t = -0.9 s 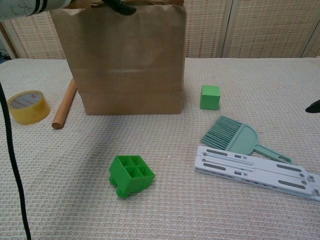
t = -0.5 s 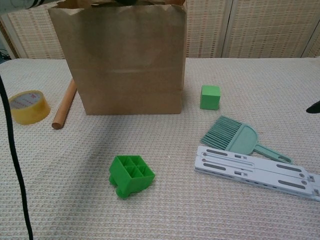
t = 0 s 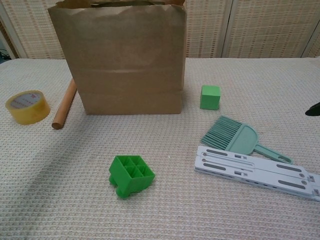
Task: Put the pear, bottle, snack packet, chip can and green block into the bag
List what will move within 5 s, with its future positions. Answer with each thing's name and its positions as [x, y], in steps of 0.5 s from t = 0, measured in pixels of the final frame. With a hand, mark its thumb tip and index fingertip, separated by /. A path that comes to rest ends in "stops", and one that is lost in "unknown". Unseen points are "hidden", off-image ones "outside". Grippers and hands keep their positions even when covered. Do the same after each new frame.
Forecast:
green studded building block: [131, 175] [131, 175] [131, 175] [131, 175] [131, 175] [131, 175] [131, 175] [131, 175] [128, 173] [107, 143] [48, 47]
left robot hand: outside outside [0, 197]/[59, 156] [35, 208]/[95, 168] [82, 211]/[139, 172] [112, 211]/[166, 172] [123, 206]/[171, 169] [129, 200]/[172, 165] [127, 194]/[163, 167] [110, 162]/[136, 145] [62, 57]/[80, 37]
right robot hand: [319, 148]/[306, 113] [319, 150]/[306, 116] [319, 150]/[306, 116] [319, 146]/[307, 112] [319, 142]/[311, 107] [319, 137]/[315, 103] [319, 136]/[315, 102] [319, 136]/[315, 101] [319, 136]/[314, 101] [319, 137]/[313, 103] [319, 140]/[313, 105]

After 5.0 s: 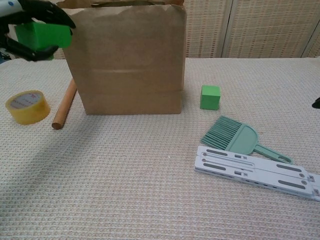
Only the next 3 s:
green studded building block: [42, 38] hidden [115, 1] hidden hidden hidden hidden
left robot hand: [58, 47]/[74, 27] outside outside [134, 7]/[158, 0] outside outside outside
right robot hand: [319, 140]/[313, 106] [319, 142]/[310, 107] [319, 142]/[309, 107] [319, 141]/[310, 107] [319, 141]/[311, 106] [319, 138]/[306, 104] [319, 116]/[311, 82]

